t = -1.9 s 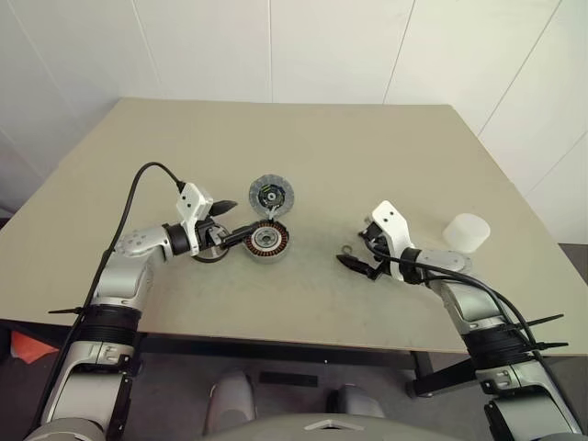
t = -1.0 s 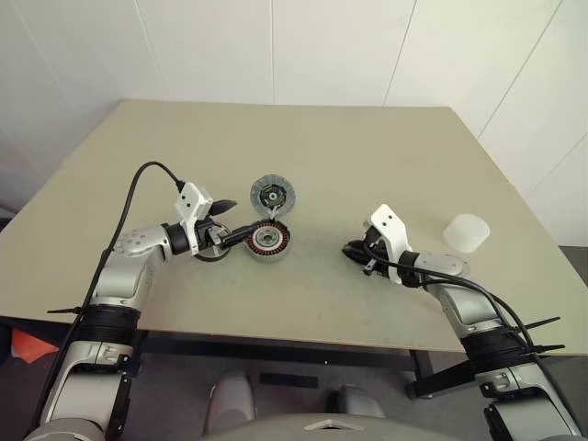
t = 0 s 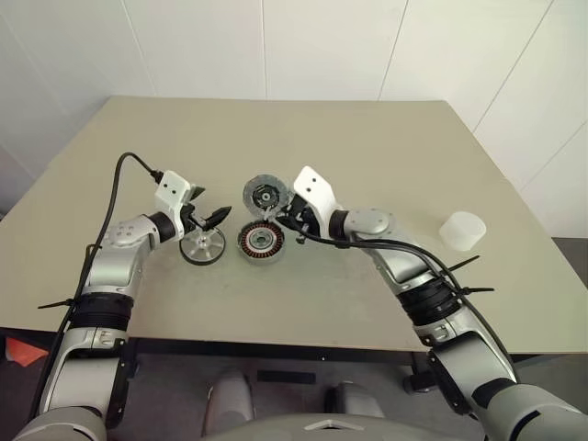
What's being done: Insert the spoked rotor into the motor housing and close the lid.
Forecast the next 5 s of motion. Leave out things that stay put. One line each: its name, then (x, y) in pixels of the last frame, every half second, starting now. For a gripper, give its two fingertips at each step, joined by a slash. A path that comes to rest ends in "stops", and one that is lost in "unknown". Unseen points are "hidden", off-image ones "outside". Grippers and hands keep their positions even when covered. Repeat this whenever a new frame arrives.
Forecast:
small metal ring: (279, 218) (266, 232) (260, 238) stops
right gripper: (275, 219)/(280, 213) (261, 232)/(266, 227) (255, 239)/(261, 233) (255, 237)/(263, 230) (258, 230)/(263, 226) (258, 233)/(262, 229) (253, 224)/(256, 220) (253, 233)/(256, 229) (258, 230)/(261, 226) (263, 226)/(266, 223) (258, 222)/(261, 219)

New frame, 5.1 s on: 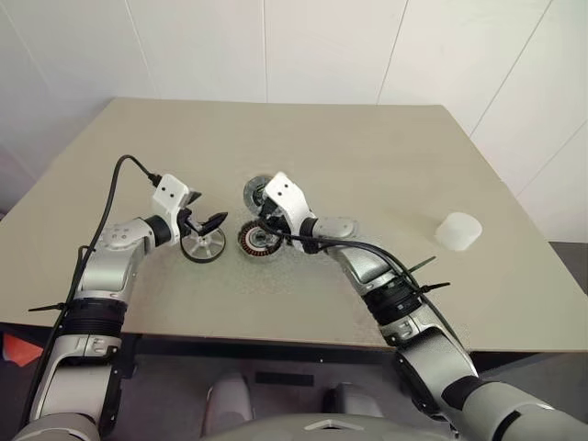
left gripper: (202, 194)/(229, 212) (201, 194)/(228, 213) (196, 198)/(222, 216) (191, 197)/(219, 214) (183, 207)/(209, 220) (185, 204)/(211, 219) stops
right gripper: (256, 221)/(260, 219) (260, 230)/(263, 226) (261, 218)/(265, 214) (262, 227)/(265, 223) (273, 207)/(277, 203) (254, 226)/(257, 222) (255, 232)/(259, 228) (256, 227)/(260, 224) (258, 223)/(261, 219) (258, 221)/(262, 218) (260, 231)/(263, 227)

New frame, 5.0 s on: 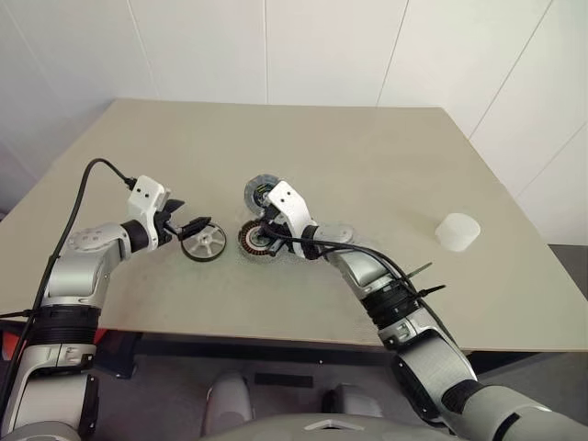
small metal ring: (260, 238) (260, 238) (260, 238) (260, 238) (260, 238) (260, 238) (260, 238) (264, 239) (266, 240) (268, 241) (272, 242)
spoked rotor: (202, 243) (202, 243) (202, 243) (202, 243) (202, 243) (203, 240) (213, 234) (221, 233) (224, 234) stops
left gripper: (186, 202)/(212, 218) (185, 204)/(211, 219) (185, 204)/(211, 219) (184, 207)/(210, 221) (177, 214)/(203, 227) (160, 232)/(185, 242) (197, 239)/(208, 241) (211, 227)/(216, 227) (214, 228)/(219, 228) (218, 235)/(222, 237) (219, 241)/(222, 244)
right gripper: (260, 231)/(263, 227) (261, 225)/(264, 221) (264, 228)/(266, 224) (258, 226)/(262, 222) (270, 224)/(273, 220) (298, 203)/(301, 199) (302, 200)/(305, 196) (296, 202)/(299, 199) stops

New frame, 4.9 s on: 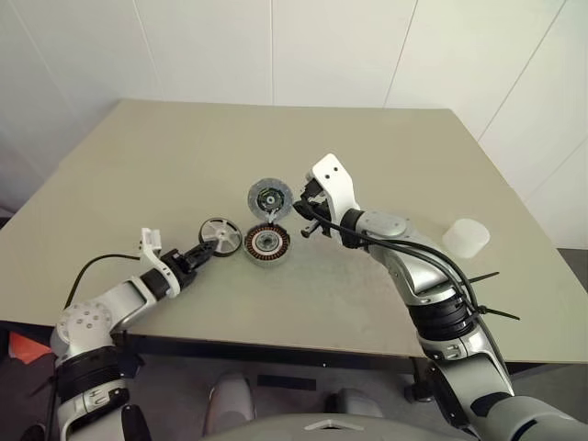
small metal ring: (268, 242) (287, 242) (293, 242) (295, 242) (291, 242) (290, 241) (288, 241) (294, 231) (293, 241) (298, 239) (303, 237)
spoked rotor: (220, 237) (241, 243) (248, 245) (250, 242) (244, 230) (240, 232) (234, 233) (235, 235) (236, 236) (237, 239) (239, 242)
motor housing with copper coils: (268, 244) (287, 244) (293, 244) (295, 244) (292, 244) (290, 244) (288, 244) (294, 234) (293, 244) (298, 243) (302, 241)
round motor lid with circuit board: (271, 199) (272, 202) (272, 204) (274, 204) (271, 204) (269, 204) (267, 204) (304, 191) (289, 199) (294, 198) (300, 196)
left gripper: (215, 240)/(219, 243) (233, 246)/(236, 249) (238, 247)/(242, 250) (239, 244)/(243, 247) (233, 233)/(237, 236) (230, 236)/(233, 239) (225, 237)/(228, 240) (226, 239)/(229, 242) (228, 240)/(231, 243) (229, 242)/(232, 245) (230, 244)/(233, 247)
right gripper: (292, 206)/(295, 202) (308, 204)/(311, 201) (317, 209)/(321, 205) (322, 214)/(324, 210) (327, 235)/(330, 232) (315, 239)/(317, 234) (304, 245)/(302, 233) (306, 256)/(292, 215) (308, 263)/(291, 224) (313, 261)/(296, 223) (318, 260)/(301, 221)

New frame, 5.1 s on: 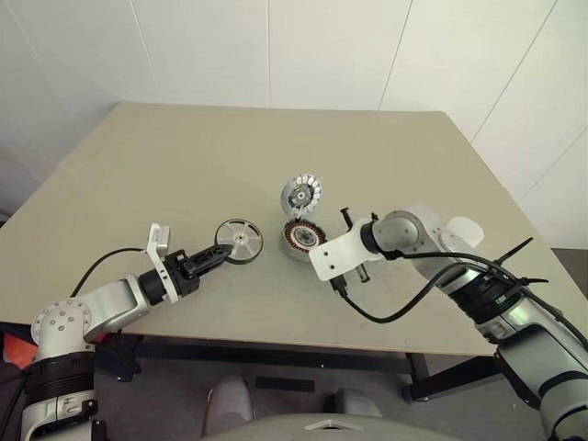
small metal ring: (305, 236) (320, 232) (307, 235) (311, 241) (306, 244) (306, 244) hidden hidden hidden hidden hidden
spoked rotor: (239, 242) (240, 243) (241, 244) (239, 244) (249, 245) (273, 246) (294, 242) (315, 238) (320, 238) (311, 237) (317, 245)
motor housing with copper coils: (304, 241) (318, 237) (305, 241) (311, 244) stops
round motor lid with circuit board: (301, 195) (321, 193) (304, 195) (312, 199) (303, 202) stops
left gripper: (230, 244)/(233, 247) (231, 245)/(234, 248) (232, 247)/(235, 250) (231, 247)/(233, 250) (240, 247)/(243, 250) (263, 247)/(267, 251) (285, 243)/(288, 246) (306, 238)/(310, 241) (311, 238)/(315, 240) (302, 235)/(306, 239) (306, 232)/(310, 242)
right gripper: (320, 259)/(303, 220) (334, 256)/(316, 218) (320, 259)/(305, 220) (322, 263)/(308, 224) (324, 246)/(322, 234) (330, 229)/(330, 219) (339, 219)/(339, 212) (347, 210)/(348, 205) (369, 180)/(370, 176) stops

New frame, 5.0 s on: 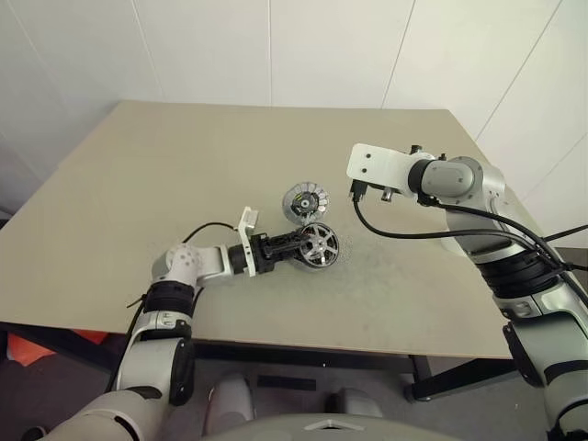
spoked rotor: (317, 245) (314, 246) (313, 246) (312, 246) (312, 246) (310, 243) (306, 235) stops
left gripper: (306, 232)/(310, 242) (288, 218)/(285, 229) (244, 183)/(243, 188) (233, 184)/(233, 186) (231, 188)/(231, 191) (231, 191)/(231, 194) (232, 195)/(232, 197) stops
right gripper: (366, 181)/(367, 176) (364, 183)/(365, 178) (356, 210)/(358, 206) (334, 238)/(335, 232) (322, 236)/(324, 230) (313, 229)/(315, 223) (311, 222)/(313, 217) (312, 224)/(314, 218) (316, 231)/(318, 225) (317, 239)/(319, 234) (315, 243)/(317, 239)

